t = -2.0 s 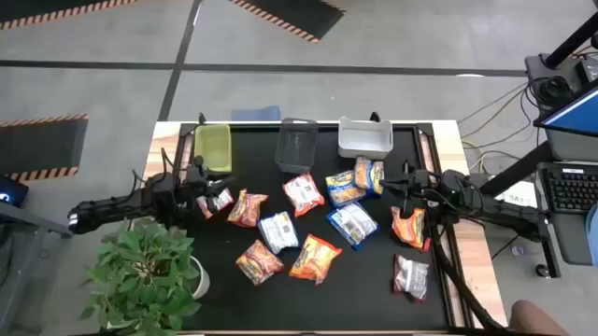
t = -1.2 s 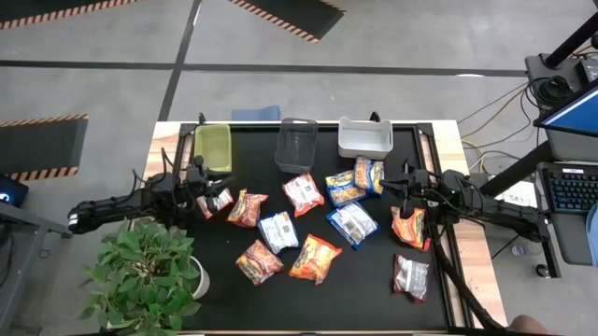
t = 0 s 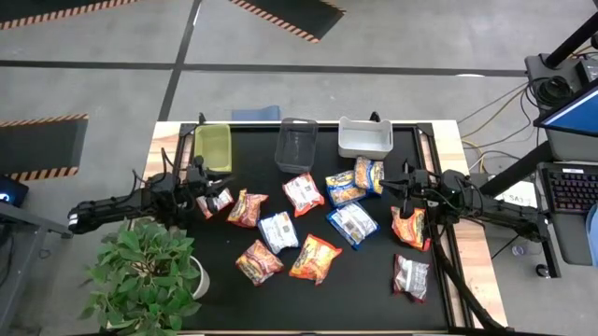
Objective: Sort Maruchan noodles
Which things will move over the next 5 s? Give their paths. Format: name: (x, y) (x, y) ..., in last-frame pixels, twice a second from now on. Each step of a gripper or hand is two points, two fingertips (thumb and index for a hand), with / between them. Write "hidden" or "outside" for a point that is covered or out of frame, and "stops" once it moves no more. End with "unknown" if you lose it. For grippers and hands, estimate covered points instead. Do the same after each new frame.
left gripper: (234, 178)/(232, 176) (234, 178)/(232, 176) (234, 178)/(232, 176) (233, 179)/(231, 176) (233, 180)/(232, 176) (244, 177)/(243, 174) (258, 176)/(256, 174) (278, 184)/(277, 181) (297, 192)/(295, 186) (314, 194)/(312, 187) (320, 193)/(319, 185)
right gripper: (379, 184)/(380, 181) (379, 184)/(380, 181) (379, 184)/(380, 181) (379, 184)/(380, 181) (377, 182)/(378, 179) (368, 174)/(368, 170) (358, 165)/(359, 161) (355, 177)/(356, 174) (351, 181)/(352, 177) (350, 176)/(351, 173) (349, 171)/(350, 167)

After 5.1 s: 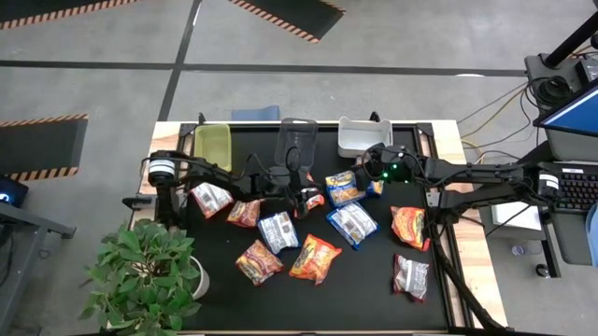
left gripper: (320, 193)/(320, 185) (320, 193)/(320, 185) (319, 195)/(318, 188) (306, 202)/(304, 195) (297, 205)/(296, 199) (297, 204)/(296, 199) (296, 205)/(294, 200) (294, 206)/(292, 202) stops
right gripper: (349, 170)/(350, 166) (349, 170)/(350, 166) (344, 174)/(344, 170) (333, 180)/(331, 174) (321, 187)/(317, 177) (311, 193)/(305, 178) (310, 193)/(303, 178) (309, 193)/(302, 177) (304, 193)/(298, 176) (299, 193)/(301, 185) (303, 193)/(305, 187)

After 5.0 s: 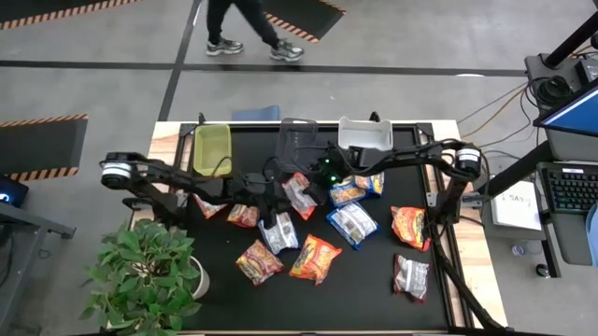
red and white noodle packet: (299, 195) (313, 173) (317, 144) (307, 128) (297, 119) (297, 124) stops
left gripper: (291, 205)/(289, 200) (293, 194)/(292, 189) (290, 176)/(289, 172) (287, 166)/(285, 162) (284, 159)/(282, 155) stops
right gripper: (303, 193)/(305, 187) (320, 178)/(320, 171) (324, 152)/(325, 146) (314, 134)/(313, 128) (304, 123)/(301, 117) (303, 127)/(300, 121) (302, 131)/(298, 125) (302, 131)/(297, 124) (304, 130)/(294, 120) (305, 129)/(292, 117) (304, 126)/(293, 114)
human hand: outside outside outside outside (358, 324)/(352, 310) (351, 319)/(346, 303) (344, 314)/(340, 297) (340, 310)/(331, 289) (337, 307)/(329, 285) (336, 306)/(327, 283) (353, 328)/(351, 313)

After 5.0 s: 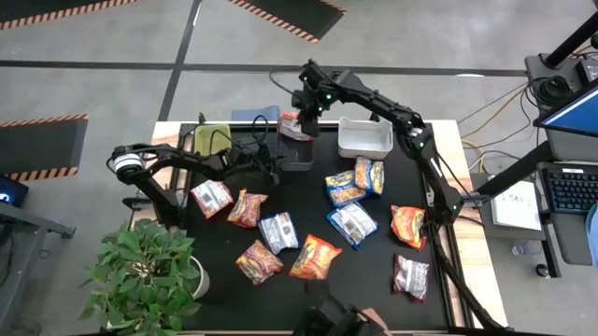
blue and yellow noodle packet: (369, 175) (369, 175) (369, 175) (369, 175) (369, 175) (369, 175) (363, 180) (355, 186) stops
blue and yellow noodle packet: (346, 188) (346, 188) (346, 188) (346, 188) (346, 188) (346, 188) (340, 191) (331, 196) stops
left gripper: (286, 161)/(284, 157) (287, 161)/(285, 157) (287, 161)/(285, 157) (291, 171)/(290, 167) (298, 174)/(297, 170) (301, 170)/(300, 166) (305, 169)/(304, 164) (314, 175)/(313, 169) (326, 182)/(324, 177) (338, 190)/(336, 184) (344, 195)/(342, 190)
right gripper: (304, 126)/(293, 114) (306, 133)/(292, 117) (314, 133)/(300, 114) (316, 160)/(306, 139) (348, 191)/(343, 166) (360, 189)/(357, 172) (357, 190)/(354, 177) (356, 194)/(353, 179) (363, 188)/(360, 175) (370, 183)/(367, 170) (371, 181)/(368, 169)

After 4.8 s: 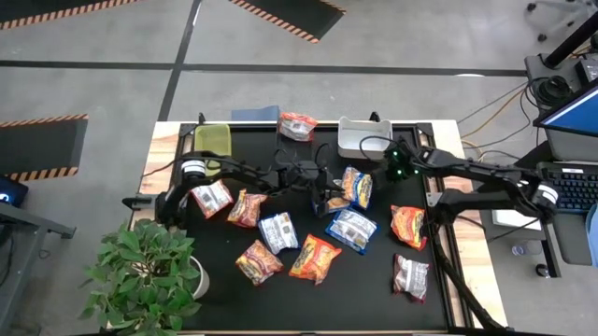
blue and yellow noodle packet: (357, 188) (354, 187) (353, 186) (353, 185) (352, 184) (351, 179) (360, 154) (387, 128) (389, 124) (383, 124) (379, 126)
left gripper: (345, 194)/(343, 189) (342, 196)/(340, 191) (342, 196)/(340, 191) (342, 196)/(340, 191) (342, 196)/(340, 191) (340, 191)/(338, 187) (337, 174)/(336, 169) (336, 168)/(335, 164) stops
right gripper: (374, 179)/(371, 167) (366, 183)/(363, 171) (361, 185)/(359, 173) (359, 180)/(358, 175) (359, 178)/(358, 175) (358, 173)/(357, 169) (368, 150)/(369, 146) (390, 132)/(394, 130) (390, 130)/(395, 128) (383, 131)/(388, 129) (379, 133)/(384, 130)

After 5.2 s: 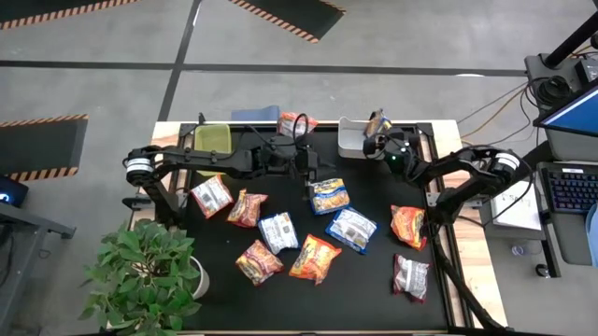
red and yellow noodle packet: (246, 209) (246, 209) (246, 209) (246, 209) (246, 209) (246, 209) (246, 209) (246, 209) (245, 208) (245, 207) (248, 186)
left gripper: (336, 168)/(335, 164) (335, 169)/(334, 166) (333, 172)/(332, 168) (312, 190)/(309, 184) (284, 199)/(280, 191) (268, 203)/(262, 193) (261, 206)/(253, 192) (258, 206)/(249, 190) (256, 203)/(248, 191) (253, 200)/(248, 191) (249, 188)/(246, 180)
right gripper: (377, 133)/(383, 131) (377, 135)/(384, 131) (374, 140)/(386, 130) (368, 145)/(380, 130) (363, 164)/(372, 145) (360, 173)/(368, 153) stops

